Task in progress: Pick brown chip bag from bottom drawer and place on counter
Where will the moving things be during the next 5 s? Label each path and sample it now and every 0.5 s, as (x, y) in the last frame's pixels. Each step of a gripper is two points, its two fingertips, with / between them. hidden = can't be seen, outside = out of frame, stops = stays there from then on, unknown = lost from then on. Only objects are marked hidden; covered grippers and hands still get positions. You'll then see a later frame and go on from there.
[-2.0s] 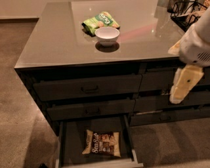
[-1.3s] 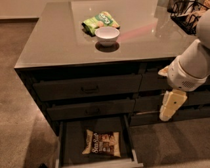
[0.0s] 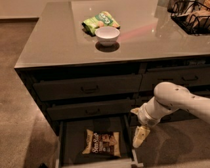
robot gripper: (131, 111)/(135, 146) (129, 113)/(134, 147) (126, 118)/(130, 150) (122, 122)/(126, 151) (118, 117)/(120, 145) (112, 116)/(112, 142) (105, 121)/(107, 145) (100, 126)/(103, 146) (99, 132)/(100, 144) (99, 135)/(99, 141) (101, 132)/(101, 137)

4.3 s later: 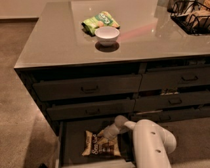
brown chip bag: (102, 144) (103, 141) (103, 137) (106, 133) (111, 130) (119, 121) (128, 108) (149, 90) (155, 83) (146, 76) (133, 65)
robot gripper: (98, 136)/(98, 143) (100, 133)/(101, 138) (103, 130)/(103, 134) (108, 127)/(108, 131) (113, 124)/(113, 127) (121, 115)/(121, 118) (131, 100)/(131, 104) (154, 80)/(154, 85) (162, 73)/(162, 78) (154, 65)/(154, 70) (140, 53)/(140, 59)

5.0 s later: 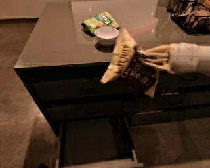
brown chip bag: (133, 65) (113, 65) (104, 62) (99, 58) (89, 53) (75, 49) (61, 45) (57, 40) (57, 39) (58, 40) (60, 44)
robot gripper: (140, 53)/(140, 59) (118, 52)/(118, 58) (108, 49)/(108, 54) (104, 44)/(104, 50) (92, 39)/(91, 44) (75, 34)/(74, 39) (57, 28)/(57, 33) (53, 23)/(53, 28) (53, 21)/(53, 26) (54, 19)/(52, 29) (55, 13)/(51, 37)

